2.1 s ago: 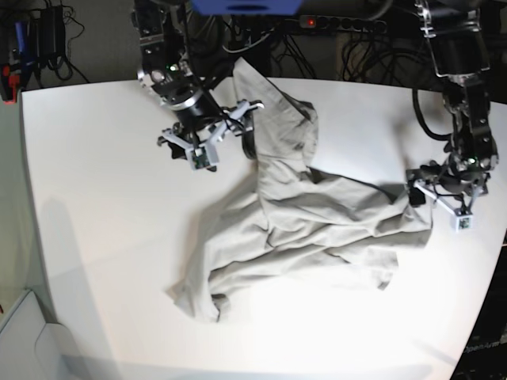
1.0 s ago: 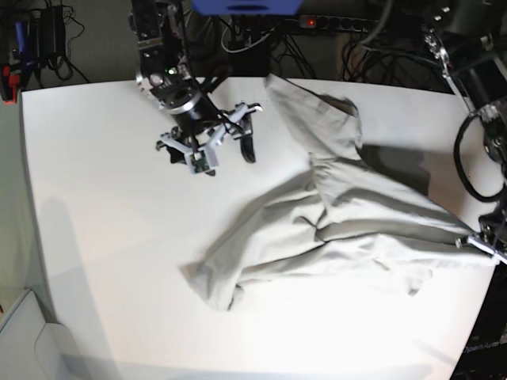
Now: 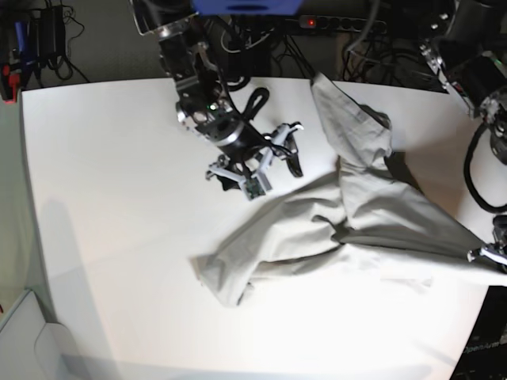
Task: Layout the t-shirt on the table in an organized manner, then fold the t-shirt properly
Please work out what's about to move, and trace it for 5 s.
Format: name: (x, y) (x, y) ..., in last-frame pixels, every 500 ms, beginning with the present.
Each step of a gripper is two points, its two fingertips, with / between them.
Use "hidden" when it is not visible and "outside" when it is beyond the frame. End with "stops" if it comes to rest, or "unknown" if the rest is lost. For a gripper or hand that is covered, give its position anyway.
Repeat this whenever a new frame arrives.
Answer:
light grey t-shirt: (347, 215) (349, 214) (351, 213) (354, 212) (360, 207) (388, 202) stops
robot's left gripper: (504, 270)/(502, 271) (487, 205)/(485, 205) (482, 168)/(480, 168) (480, 163)/(478, 163) (474, 151)/(472, 151) (469, 137)/(467, 137) (470, 140)/(468, 140) (470, 140)/(468, 140) (471, 144)/(469, 145) stops
robot's right gripper: (297, 175)/(266, 190) (301, 191)/(271, 205) (304, 201)/(275, 215) (291, 221)/(290, 222) (326, 278)/(325, 279) (394, 174)/(394, 175) (387, 157)/(387, 158) (397, 142)/(380, 170) (363, 203)/(331, 235) (323, 189)/(295, 213) (329, 189)/(301, 213)

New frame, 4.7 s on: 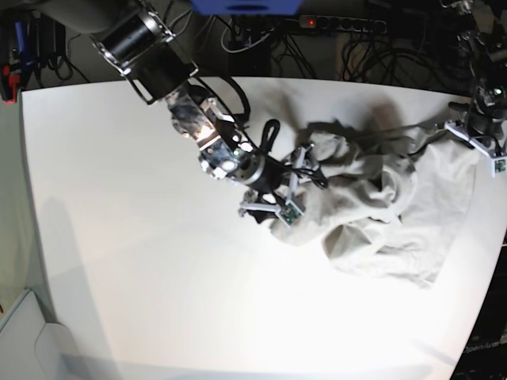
light grey t-shirt: (387, 202) (387, 202) (387, 203) (387, 203) (386, 203) (385, 203) (389, 201) (381, 202) (364, 208) (347, 223) (346, 221)
robot's left gripper: (469, 144)/(467, 144) (469, 144)/(467, 144) (469, 143)/(467, 143) (468, 144)/(467, 144) (468, 144)/(467, 144) (463, 142)/(461, 142) (463, 141)/(461, 142) (463, 142)/(462, 142) (463, 141)/(462, 142) (459, 142)/(457, 142) (459, 143)/(457, 143)
robot's right gripper: (323, 188)/(295, 212) (324, 213)/(311, 225) (309, 238)/(308, 239) (313, 230)/(301, 240) (314, 231)/(289, 252) (305, 229)/(281, 249) (323, 204)/(311, 215) (314, 212)/(312, 214) (258, 334)/(256, 335) outside (208, 353)/(188, 353)

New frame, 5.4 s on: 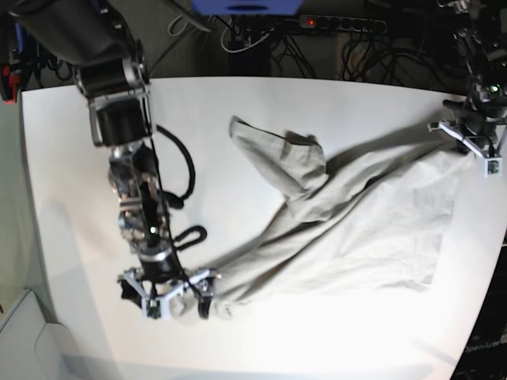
light grey t-shirt: (345, 219) (349, 218) (354, 218) (360, 219) (366, 219) (366, 219) (356, 218) (334, 227) (293, 273) (248, 328) (245, 306)
robot's left gripper: (462, 150)/(460, 150) (494, 173)/(492, 173) outside/(505, 189) outside/(505, 188) (505, 177)/(504, 177) (503, 176)/(502, 176) (501, 174)/(499, 174) (474, 170)/(473, 171) (453, 270)/(451, 270) outside (412, 297)/(410, 297)
robot's right gripper: (207, 321)/(163, 321) (270, 199)/(226, 213) (302, 141)/(262, 161) (333, 104)/(298, 130) (331, 106)/(296, 132) (335, 101)/(316, 119) (278, 134)/(277, 135) (176, 206)/(174, 207) (118, 287)/(116, 288) outside (61, 301)/(60, 302)

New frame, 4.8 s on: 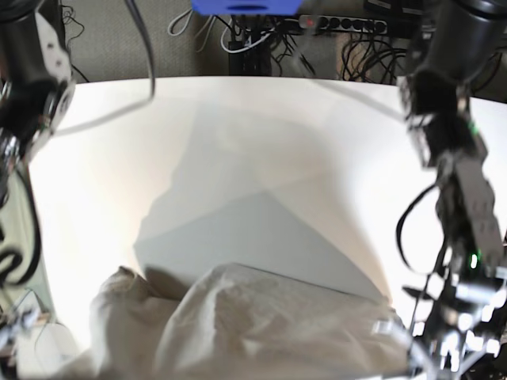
light grey t-shirt: (242, 336) (250, 261) (257, 226) (257, 219) (257, 218) (257, 218) (251, 213) (248, 211) stops
robot's left gripper: (417, 378)/(415, 378) (412, 224)/(410, 223) (421, 180)/(402, 170) (441, 199)/(414, 185) (387, 202)/(365, 196) (384, 215)/(381, 214) (399, 221)/(396, 221) (402, 222)/(399, 222) (419, 230)/(404, 225) (448, 161)/(421, 158) (426, 164)/(404, 163)
robot's right gripper: outside (100, 212)/(99, 212) (141, 132)/(132, 135) (115, 112)/(94, 117) (125, 190)/(125, 190) (144, 193)/(144, 193) (121, 169)/(121, 169) (79, 150)/(79, 150) (91, 152)/(91, 152) (96, 146)/(96, 147) (98, 142)/(97, 142)

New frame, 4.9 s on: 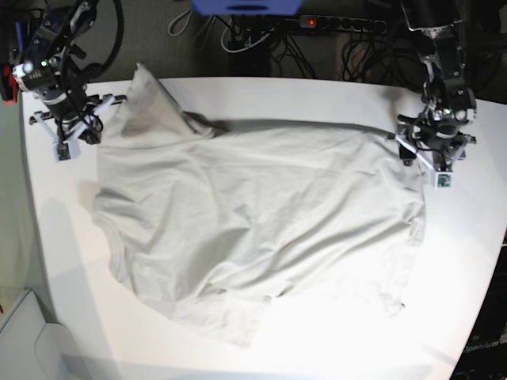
light grey t-shirt: (248, 211) (250, 208) (253, 205) (255, 204) (255, 203) (257, 197) (261, 188) (263, 182) (264, 181) stops
robot's left gripper: (431, 161)/(405, 160) (419, 155)/(417, 155) (431, 157)/(428, 156) (457, 148)/(423, 141) (402, 201)/(370, 201) (400, 175)/(383, 175) (418, 153)/(403, 152) (425, 177)/(409, 176) (417, 164)/(402, 163) (419, 153)/(404, 152) (429, 175)/(413, 173)
robot's right gripper: (98, 141)/(98, 141) (98, 142)/(98, 142) (98, 142)/(98, 142) (102, 141)/(101, 141) (122, 179)/(122, 180) (124, 152)/(124, 152) (120, 123)/(119, 123) (115, 161)/(115, 161) (142, 172)/(141, 172) (140, 145)/(139, 145) (124, 151)/(123, 152)

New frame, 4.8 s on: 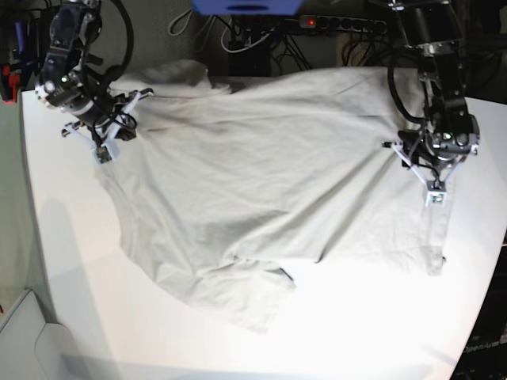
light grey t-shirt: (265, 177) (265, 177) (265, 177) (266, 172) (268, 167) (265, 162) (264, 163) (264, 163) (264, 163) (263, 164) (251, 167)
robot's left gripper: (423, 161)/(408, 160) (430, 194)/(414, 193) (428, 177)/(401, 176) (425, 167)/(399, 166) (434, 159)/(407, 157) (435, 195)/(408, 194) (426, 180)/(400, 180) (425, 180)/(399, 179) (424, 177)/(399, 177) (425, 172)/(399, 172) (424, 171)/(399, 171)
robot's right gripper: (134, 137)/(133, 137) (120, 210)/(119, 210) (165, 289)/(164, 290) (170, 256)/(170, 256) (150, 219)/(149, 219) (143, 181)/(143, 182) (128, 248)/(117, 251) (159, 260)/(141, 265) (184, 239)/(167, 245) (175, 240)/(174, 240) (138, 293)/(137, 293)

